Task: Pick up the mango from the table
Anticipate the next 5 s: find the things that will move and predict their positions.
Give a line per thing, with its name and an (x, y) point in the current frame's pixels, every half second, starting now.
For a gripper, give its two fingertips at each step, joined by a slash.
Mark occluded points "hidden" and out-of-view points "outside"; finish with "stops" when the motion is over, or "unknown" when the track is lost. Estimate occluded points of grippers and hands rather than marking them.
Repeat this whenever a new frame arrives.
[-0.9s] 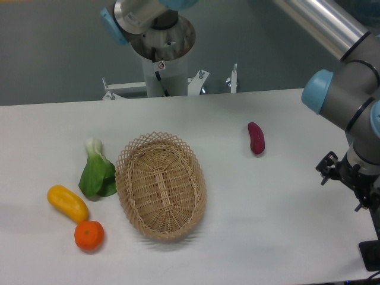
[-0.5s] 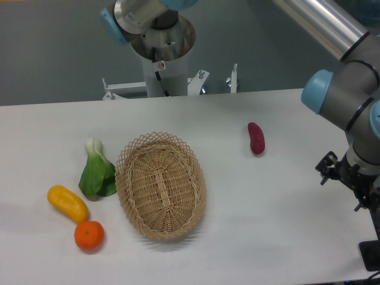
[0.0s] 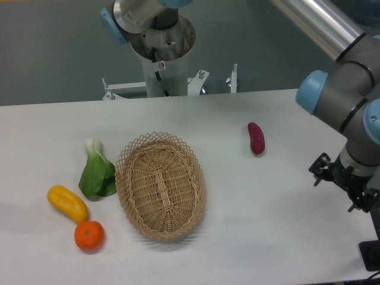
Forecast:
gripper: (347, 214)/(315, 189) (323, 214)/(291, 190) (253, 212)/(223, 189) (171, 229)/(149, 201) (123, 233)/(109, 203) (81, 221)/(79, 190) (67, 215)/(71, 184) (62, 214)/(68, 184) (59, 220)/(66, 190) (56, 218)/(59, 196) (49, 215)/(49, 200)

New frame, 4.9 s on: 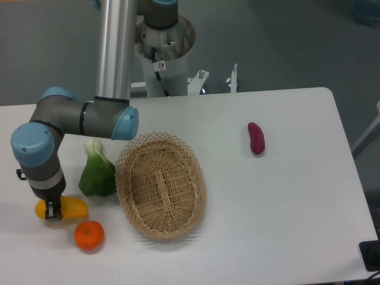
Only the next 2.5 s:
yellow mango: (62, 208) (84, 209) (112, 209) (192, 204) (263, 192) (296, 194)
gripper: (50, 216)/(51, 198) (46, 215)/(46, 200) (101, 217)/(96, 203) (185, 211)/(174, 199) (262, 200)/(249, 188) (300, 205)/(285, 194)

